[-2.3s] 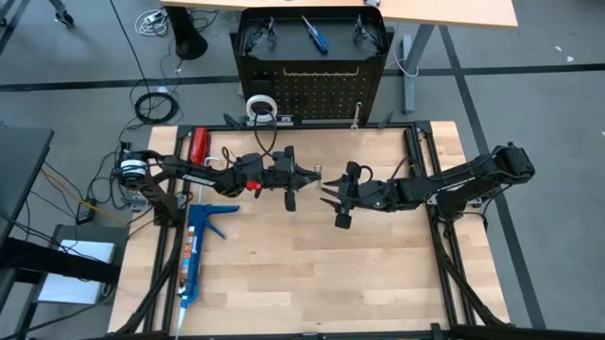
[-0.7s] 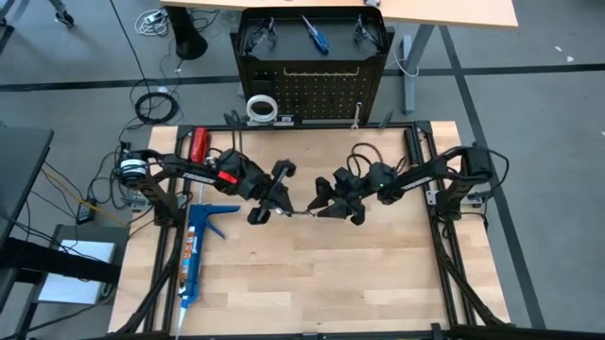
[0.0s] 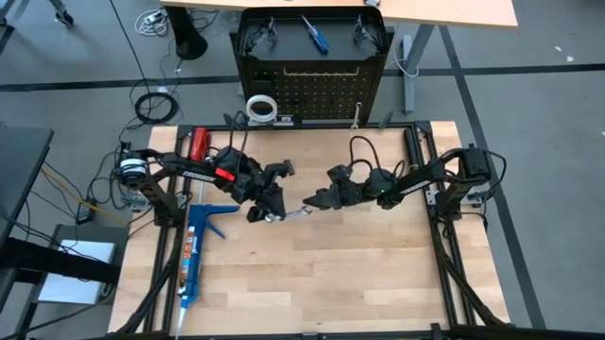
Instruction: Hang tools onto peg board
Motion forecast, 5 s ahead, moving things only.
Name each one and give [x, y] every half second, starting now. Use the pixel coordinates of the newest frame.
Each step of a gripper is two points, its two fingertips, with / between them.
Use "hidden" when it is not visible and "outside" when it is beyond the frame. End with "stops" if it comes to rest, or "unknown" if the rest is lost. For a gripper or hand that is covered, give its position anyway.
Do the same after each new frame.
silver wrench: [288, 214] [284, 221] [293, 219] [303, 216] [305, 216] [310, 208] [314, 193] [318, 179] [320, 178] [320, 184] [320, 186]
robot's left gripper: [282, 218]/[282, 218] [277, 224]/[277, 224] [288, 222]/[288, 222] [305, 217]/[305, 217] [305, 216]/[305, 216] [305, 215]/[305, 215] [313, 193]/[313, 193] [319, 163]/[319, 163] [321, 181]/[321, 181] [321, 184]/[321, 184] [321, 187]/[321, 187]
robot's right gripper: [310, 199]/[304, 201] [306, 212]/[302, 214] [304, 211]/[301, 212] [303, 199]/[302, 199] [304, 200]/[303, 201] [319, 195]/[312, 193] [324, 199]/[325, 189] [330, 181]/[338, 172] [323, 194]/[328, 183] [321, 192]/[322, 188] [318, 196]/[319, 189]

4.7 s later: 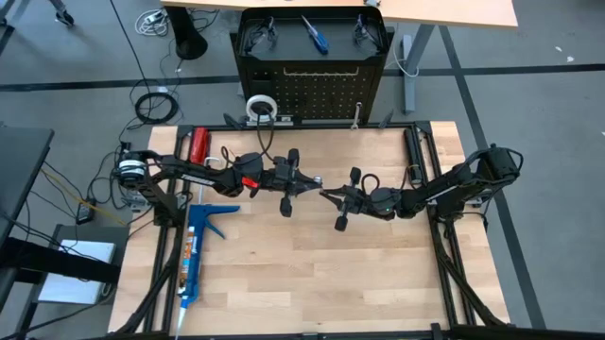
silver wrench: [320, 185] [320, 187] [320, 185] [324, 180] [328, 174] [333, 169] [331, 172] [326, 171] [323, 167] [318, 174] [317, 174]
robot's left gripper: [321, 185]/[321, 185] [321, 186]/[321, 186] [321, 186]/[321, 186] [313, 150]/[318, 159] [319, 158]/[324, 167] [319, 159]/[324, 165] [315, 168]/[320, 172] [303, 169]/[305, 169] [310, 170]/[310, 168] stops
robot's right gripper: [320, 192]/[321, 190] [317, 196]/[319, 188] [319, 189]/[319, 188] [331, 172]/[332, 171] [344, 164]/[345, 164] [347, 164]/[348, 164] [348, 165]/[348, 164] [344, 162]/[344, 161] [333, 158]/[333, 157] [327, 162]/[326, 161] [327, 156]/[327, 156]

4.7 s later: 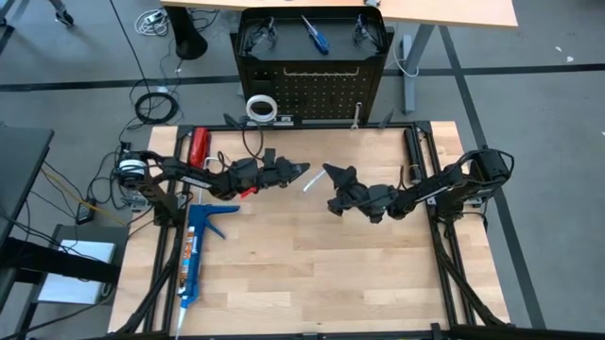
silver wrench: [316, 178] [318, 170] [319, 165] [320, 160] [320, 155] [320, 163] [317, 168] [312, 167] [311, 171] [313, 177] [313, 178]
robot's left gripper: [309, 167]/[310, 165] [311, 173]/[312, 172] [311, 172]/[311, 171] [310, 170]/[310, 170] [309, 163]/[309, 163] [307, 168]/[307, 168] [306, 166]/[306, 167] [301, 161]/[301, 162] [298, 172]/[298, 173] stops
robot's right gripper: [325, 164]/[325, 163] [328, 153]/[328, 153] [328, 153]/[328, 152] [328, 160]/[329, 157] [331, 167]/[334, 161] [335, 169]/[344, 160] [323, 193]/[331, 182] [316, 201]/[321, 189] [325, 189]/[327, 177] [326, 189]/[327, 177] [320, 186]/[321, 177]

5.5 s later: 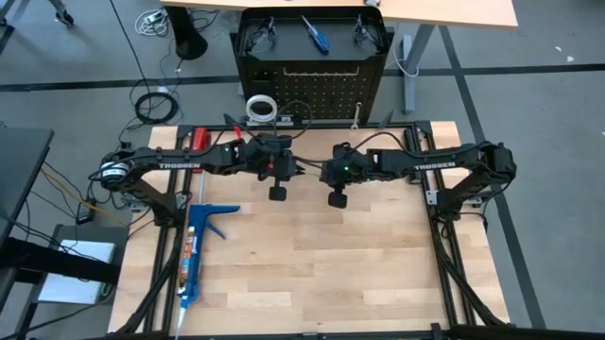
silver wrench: [315, 176] [315, 174] [318, 166] [326, 151] [336, 137] [333, 130] [330, 123] stops
robot's left gripper: [304, 173]/[304, 174] [310, 161]/[310, 171] [299, 156]/[301, 171] [282, 156]/[285, 169] [277, 153]/[282, 166] stops
robot's right gripper: [320, 181]/[320, 180] [319, 180]/[320, 179] [329, 177]/[330, 176] [325, 171]/[326, 171] [329, 148]/[329, 148] [327, 137]/[328, 137] [319, 135]/[319, 135] [321, 132]/[321, 132] [321, 135]/[321, 135] [321, 135]/[321, 136] [323, 138]/[326, 141]

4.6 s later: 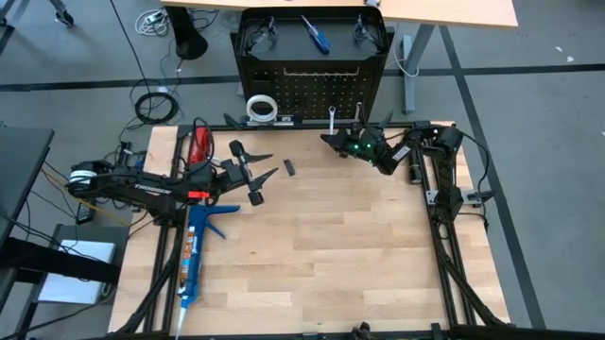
small dark gray block: [289, 167] [289, 167] [289, 167] [289, 167] [289, 167] [289, 167] [289, 167] hidden hidden hidden [325, 116]
robot's left gripper: [273, 155]/[278, 168] [273, 155]/[278, 168] [273, 155]/[278, 168] [271, 152]/[277, 164] [272, 154]/[278, 166] [276, 162]/[280, 175] [276, 163]/[280, 176] [276, 163]/[280, 176] [276, 162]/[280, 175] [276, 163]/[280, 176] [282, 184]/[282, 198]
robot's right gripper: [321, 135]/[322, 136] [325, 138]/[327, 141] [328, 146]/[330, 152] [321, 161]/[326, 162] [291, 173]/[301, 165] [282, 174]/[294, 166] [286, 171]/[298, 164] [290, 174]/[295, 170] [298, 168]/[303, 164] [313, 156]/[319, 152] [320, 139]/[326, 135]

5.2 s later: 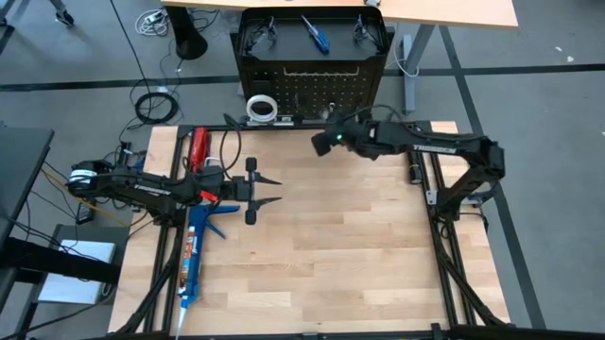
small dark gray block: [325, 116] [330, 102] [314, 153] [297, 181] [291, 183] [289, 189] [289, 190] [288, 189] [290, 187] [294, 185] [312, 161]
robot's left gripper: [282, 184]/[282, 198] [281, 181]/[282, 195] [277, 164]/[281, 177] [275, 160]/[280, 173] [279, 170]/[282, 183] [278, 168]/[281, 181] [279, 171]/[282, 185] [280, 173]/[282, 187] [280, 174]/[282, 188] [275, 161]/[280, 173] [262, 149]/[270, 159]
robot's right gripper: [326, 127]/[333, 124] [333, 110]/[340, 107] [316, 159]/[320, 153] [301, 190]/[303, 185] [295, 188]/[297, 182] [295, 197]/[297, 191] [294, 195]/[296, 189] [293, 191]/[295, 186] [292, 188]/[294, 183] [296, 185]/[298, 180] [313, 163]/[318, 157]

